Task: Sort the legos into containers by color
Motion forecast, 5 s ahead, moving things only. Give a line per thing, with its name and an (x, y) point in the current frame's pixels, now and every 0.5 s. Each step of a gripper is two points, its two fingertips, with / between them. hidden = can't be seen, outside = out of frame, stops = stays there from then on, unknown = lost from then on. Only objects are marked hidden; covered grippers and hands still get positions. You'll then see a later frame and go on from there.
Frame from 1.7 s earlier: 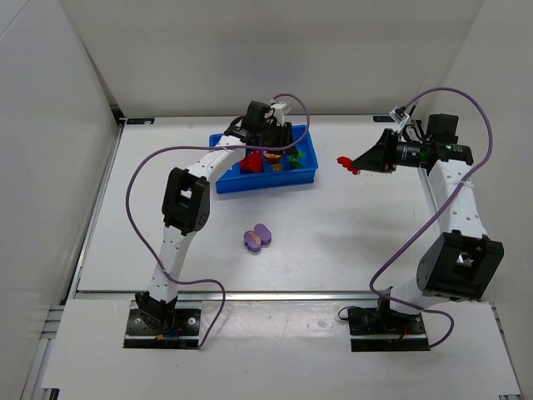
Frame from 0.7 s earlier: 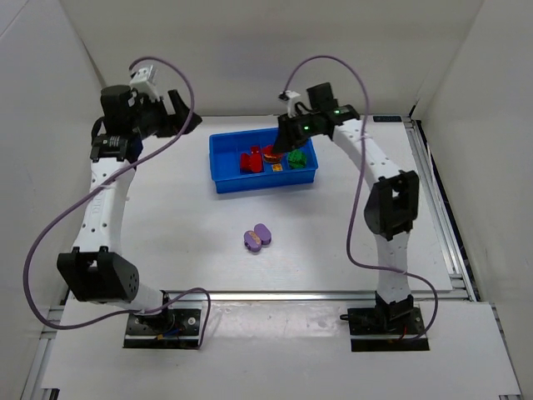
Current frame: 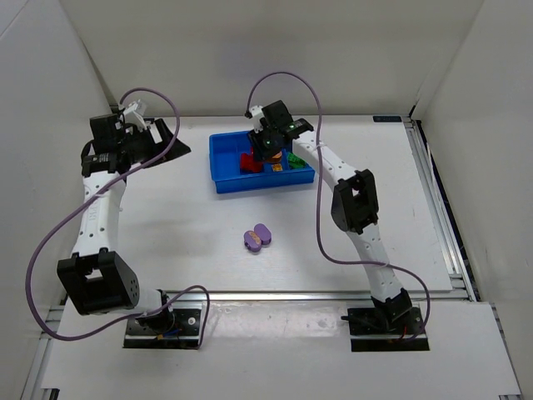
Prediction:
plain purple rounded lego: (263, 233) (263, 233) (263, 233) (263, 233) hidden hidden hidden (258, 238) (251, 237) stops
purple rounded lego with orange print: (252, 241) hidden hidden hidden (252, 241) (252, 241) (250, 240) (247, 241) (243, 245) stops
purple rectangular lego brick: (258, 239) hidden hidden hidden hidden (258, 239) (256, 240) (253, 241) (247, 243) stops
robot's left gripper: (170, 155)/(189, 149) (189, 171)/(208, 173) (235, 211)/(246, 230) (242, 233)/(256, 250) (241, 231)/(260, 246) (256, 226)/(273, 243) (258, 221)/(274, 238) (262, 227)/(272, 238) (255, 224)/(271, 241) (243, 212)/(263, 229) (239, 231)/(260, 246)
robot's right gripper: (255, 160)/(261, 156) (240, 168)/(254, 156) (321, 151)/(336, 142) (321, 200)/(331, 189) (329, 199)/(339, 189) (332, 200)/(343, 190) stops

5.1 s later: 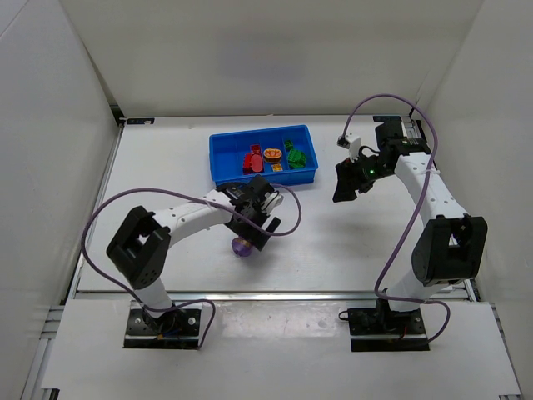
plain purple rounded lego: (248, 237) (244, 233) (244, 233) (243, 232) (242, 231) (242, 230) (241, 230) (250, 204) (257, 164) (251, 149) (248, 152)
purple rounded lego with orange print: (242, 247) (237, 240) (238, 240) (239, 240) (239, 239) (239, 239) (239, 240) (248, 214) (258, 173) (256, 158) (253, 162)
purple rectangular lego brick: (245, 243) (241, 238) (241, 238) (241, 237) (241, 237) (240, 236) (240, 236) (249, 211) (258, 170) (255, 157) (251, 161)
robot's left gripper: (239, 234)/(261, 248) (236, 227)/(258, 239) (237, 227)/(259, 240) (234, 225)/(256, 238) (233, 224)/(255, 237) (234, 223)/(256, 235) (235, 224)/(252, 233) (246, 213)/(263, 220) (247, 150)/(266, 147) (249, 151)/(266, 144) (243, 155)/(260, 146)
robot's right gripper: (334, 199)/(344, 191) (334, 199)/(344, 191) (333, 199)/(344, 191) (333, 199)/(343, 191) (332, 199)/(342, 191) (332, 199)/(342, 191) (332, 199)/(342, 191) (331, 199)/(341, 191) (302, 192)/(314, 181) (270, 170)/(285, 165) (255, 162)/(268, 157)

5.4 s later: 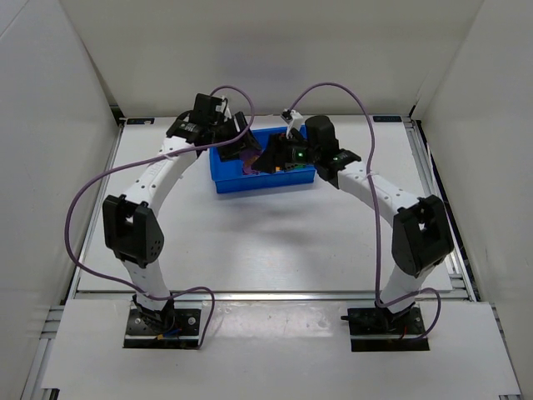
plain purple rounded lego: (248, 153) (246, 148) (241, 138) (231, 145) (221, 157) (226, 170) hidden (223, 173) stops
purple rounded lego with orange print: (253, 164) (254, 171) (258, 180) (273, 177) (286, 170) (286, 166) (288, 159) (276, 147) (273, 147) (269, 147) (267, 148)
purple rectangular lego brick: (251, 162) (253, 171) (260, 182) (276, 180) (289, 173) (289, 169) (291, 164) (281, 152) (278, 152) (276, 153) (274, 154)
robot's left gripper: (244, 156)/(260, 148) (243, 154)/(259, 147) (231, 140)/(249, 133) (222, 148)/(241, 145) (211, 155)/(230, 153) (214, 157)/(237, 156) (242, 167)/(257, 185) (262, 179)/(269, 199) (266, 153)/(277, 172) (268, 151)/(279, 171) (272, 149)/(280, 164)
robot's right gripper: (252, 166)/(265, 163) (251, 161)/(257, 160) (257, 175)/(262, 173) (284, 169)/(289, 166) (287, 165)/(293, 162) (288, 161)/(293, 160) (291, 156)/(296, 158) (280, 143)/(285, 148) (275, 142)/(280, 149) (274, 143)/(278, 149) (270, 146)/(275, 152)

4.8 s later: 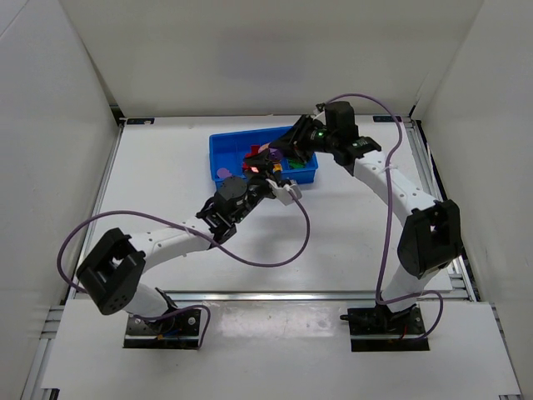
purple rounded lego with orange print: (266, 148) (267, 148) (272, 139) (284, 140) (296, 147) (288, 153) (279, 152) (247, 144) (226, 143) (222, 146) (222, 152)
purple rectangular lego brick: (274, 154) (274, 153) (292, 170) (278, 149) hidden (226, 161) stops
robot's left gripper: (270, 150)/(281, 170) (273, 149)/(278, 158) (284, 166)/(289, 176) (280, 160)/(286, 170) (233, 122)/(243, 126) (223, 157)/(232, 157) (217, 155)/(233, 153) (183, 124)/(203, 117) (168, 126)/(191, 120) (166, 135)/(192, 129) (166, 137)/(192, 132)
robot's right gripper: (270, 145)/(275, 152) (271, 145)/(275, 151) (272, 137)/(276, 144) (282, 132)/(287, 137) (301, 141)/(307, 142) (290, 149)/(294, 145) (281, 148)/(286, 144) (245, 141)/(249, 136) (228, 141)/(233, 138) (221, 146)/(231, 139) (226, 132)/(244, 120)

